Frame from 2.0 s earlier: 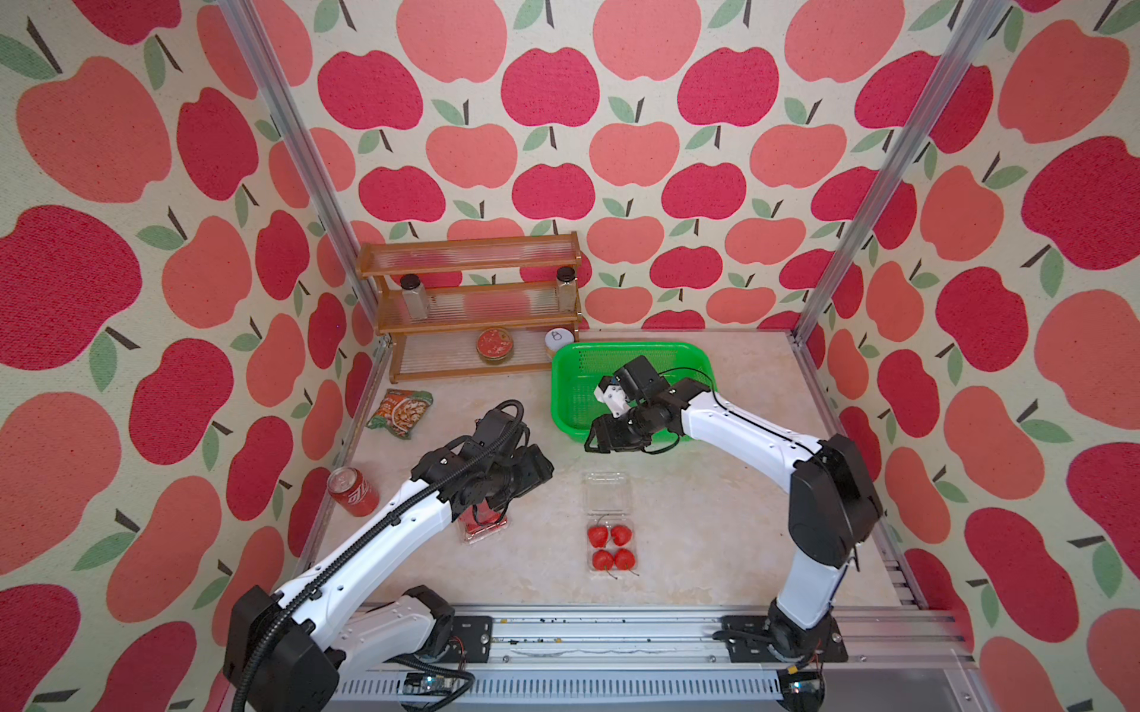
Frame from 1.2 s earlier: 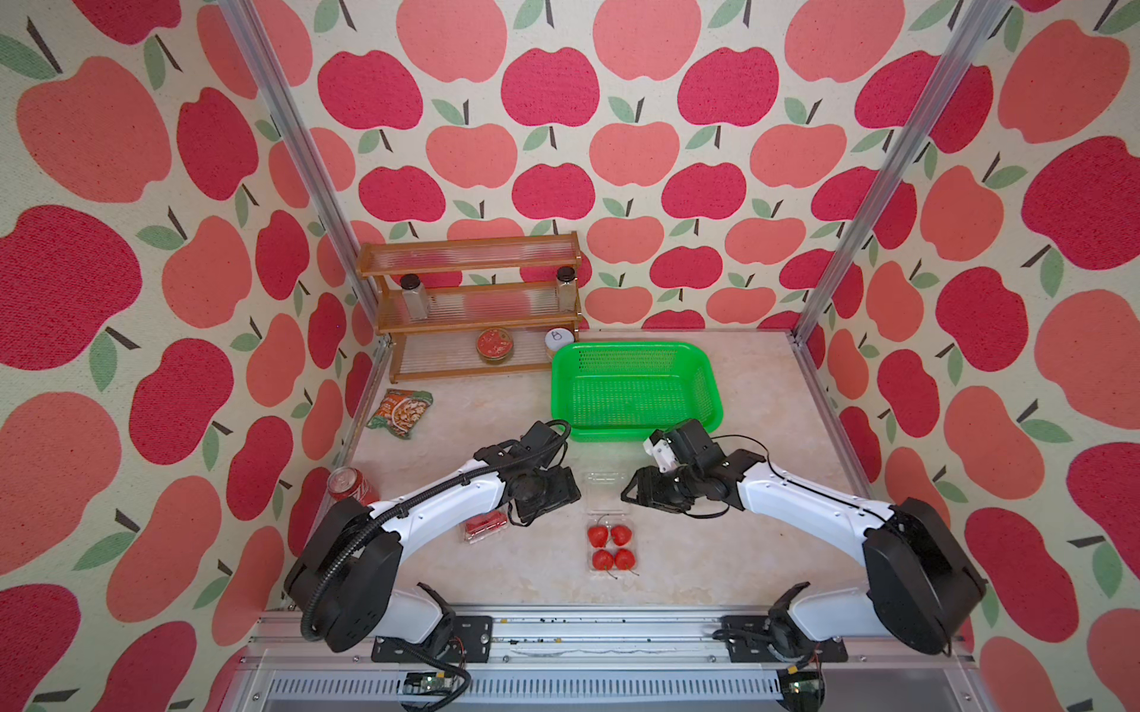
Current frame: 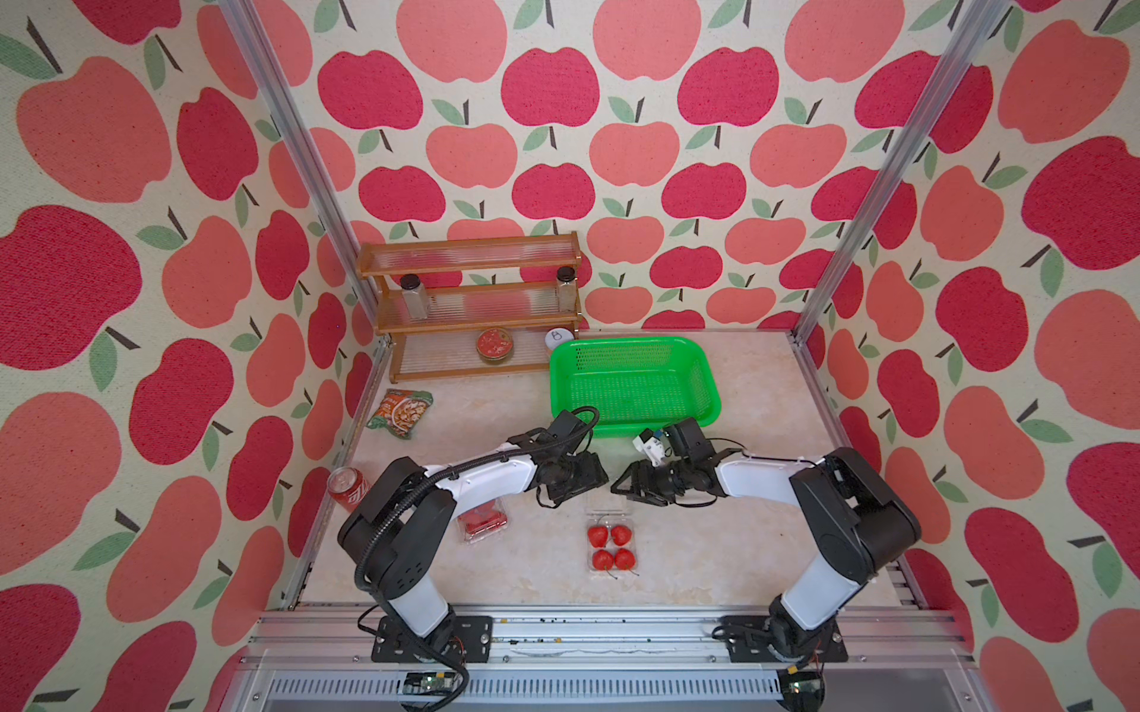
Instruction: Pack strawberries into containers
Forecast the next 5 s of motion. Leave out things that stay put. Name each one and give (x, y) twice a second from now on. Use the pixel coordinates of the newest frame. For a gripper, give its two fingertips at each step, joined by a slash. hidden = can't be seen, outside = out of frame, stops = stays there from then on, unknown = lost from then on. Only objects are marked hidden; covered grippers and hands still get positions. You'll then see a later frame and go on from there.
clear clamshell container of strawberries: (609, 523) (608, 523) (606, 522) (604, 520) (604, 520) (604, 520) (604, 520) (603, 522) (600, 527) (600, 535) (598, 545)
robot's left gripper: (579, 492)/(607, 480) (585, 487)/(613, 476) (580, 476)/(609, 463) (556, 482)/(586, 468) (566, 481)/(596, 468) (575, 480)/(604, 468) (579, 474)/(608, 463) (581, 472)/(610, 461) (583, 470)/(612, 458) (581, 460)/(610, 449) (576, 475)/(606, 463)
robot's right gripper: (612, 490)/(627, 496) (610, 487)/(625, 492) (606, 482)/(620, 487) (604, 479)/(616, 483) (603, 480)/(615, 484) (603, 478)/(615, 482) (603, 475)/(614, 479) (603, 474)/(613, 476) (599, 483)/(608, 483) (598, 504)/(606, 501) (593, 546)/(604, 543)

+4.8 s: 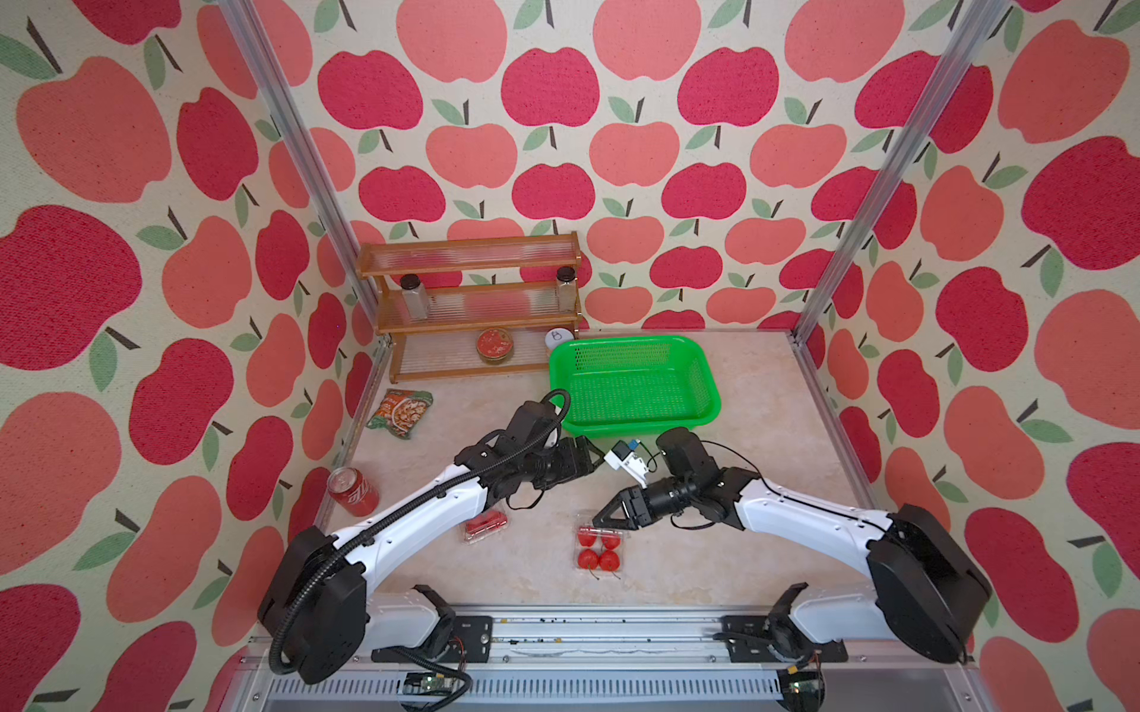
clear clamshell container of strawberries: (598, 545) (598, 545) (600, 532) (608, 548) (613, 557) (613, 557) (612, 553) (611, 548) (604, 538) (611, 543) (627, 552)
robot's left gripper: (574, 470)/(604, 458) (582, 490)/(613, 478) (593, 507)/(625, 496) (595, 508)/(628, 498) (602, 521)/(636, 513) (602, 520)/(635, 512) (601, 515)/(634, 507) (600, 512)/(633, 503) (592, 499)/(625, 489) (602, 494)/(635, 484) (606, 493)/(638, 483)
robot's right gripper: (594, 524)/(603, 521) (601, 563)/(616, 563) (617, 574)/(637, 574) (622, 569)/(642, 569) (622, 507)/(636, 506) (646, 582)/(664, 578) (621, 628)/(644, 620) (602, 605)/(623, 599) (593, 589)/(612, 581) (594, 579)/(615, 569) (596, 580)/(617, 570)

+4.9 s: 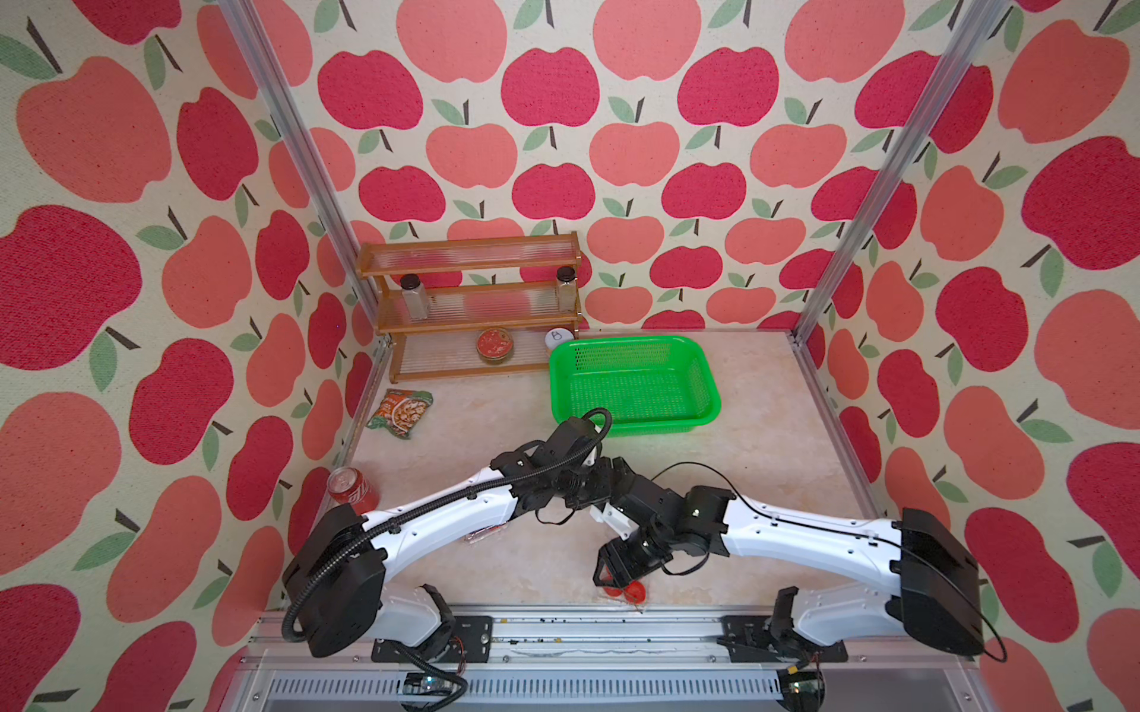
clear clamshell container of strawberries: (627, 552) (627, 552) (627, 552) (627, 551) (626, 546) (622, 542) (620, 541) (617, 538) stops
robot's left gripper: (606, 493)/(638, 484) (622, 488)/(647, 477) (568, 602)/(600, 594) (591, 621)/(624, 613) (598, 605)/(630, 596) (592, 587)/(623, 576) (574, 530)/(602, 515) (550, 515)/(578, 496) (565, 499)/(592, 481) (579, 493)/(606, 477) (588, 488)/(615, 474)
robot's right gripper: (595, 581)/(617, 570) (623, 553)/(638, 541) (660, 505)/(680, 515) (645, 502)/(663, 513) (635, 495)/(650, 506) (625, 487)/(639, 497) (626, 492)/(631, 495) (626, 489)/(629, 490) (619, 479)/(621, 481) stops

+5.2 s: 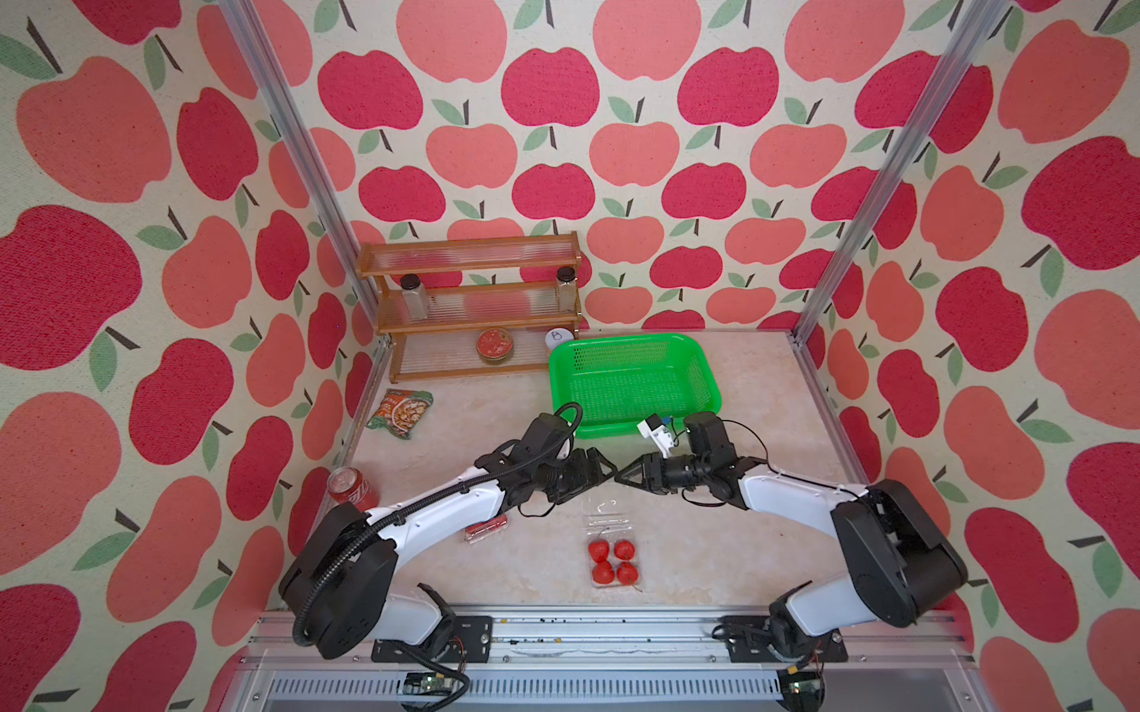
clear clamshell container of strawberries: (611, 534) (611, 540) (611, 549) (612, 560) stops
robot's left gripper: (588, 486)/(615, 472) (591, 486)/(618, 472) (594, 489)/(621, 476) (597, 507)/(627, 496) (600, 536)/(631, 525) (607, 549)/(639, 538) (601, 548)/(634, 537) (594, 550)/(627, 539) (592, 554)/(627, 544) (594, 549)/(622, 542) (599, 552)/(612, 549)
robot's right gripper: (615, 478)/(622, 481) (617, 494)/(624, 496) (613, 519)/(620, 519) (610, 546)/(618, 544) (611, 577)/(621, 574) (615, 584)/(626, 582) (611, 585)/(622, 582) (606, 587)/(618, 584) (608, 591)/(620, 589) (600, 592)/(612, 589) (599, 593)/(610, 589)

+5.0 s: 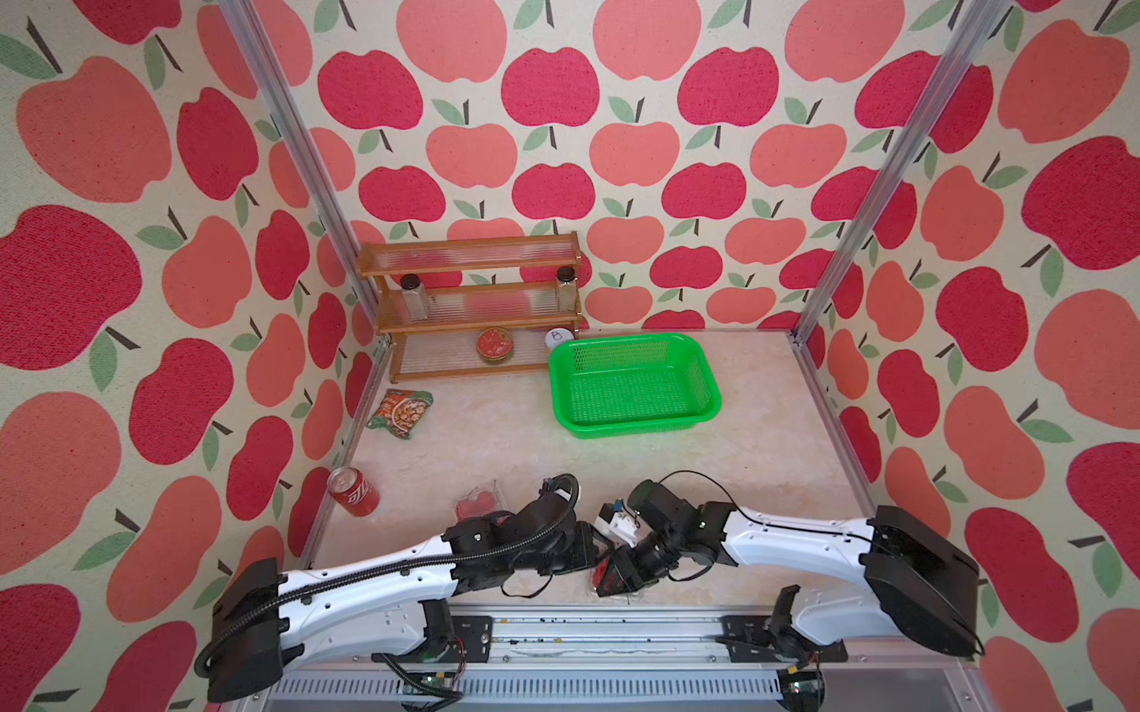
robot's left gripper: (599, 552)/(612, 549) (557, 552)/(571, 548) (539, 551)/(554, 545) (536, 548)/(551, 542) (550, 541)/(567, 535) (580, 535)/(598, 530) (583, 534)/(602, 529) (517, 495)/(558, 475) (382, 481)/(425, 450) (409, 448)/(451, 437) (421, 435)/(463, 428)
robot's right gripper: (599, 593)/(610, 589) (587, 582)/(599, 579) (580, 582)/(591, 578) (579, 584)/(591, 581) (587, 576)/(598, 572) (622, 594)/(634, 592) (625, 601)/(639, 600) (647, 548)/(677, 545) (731, 457)/(773, 473) (752, 445)/(796, 457) (737, 423)/(780, 426)

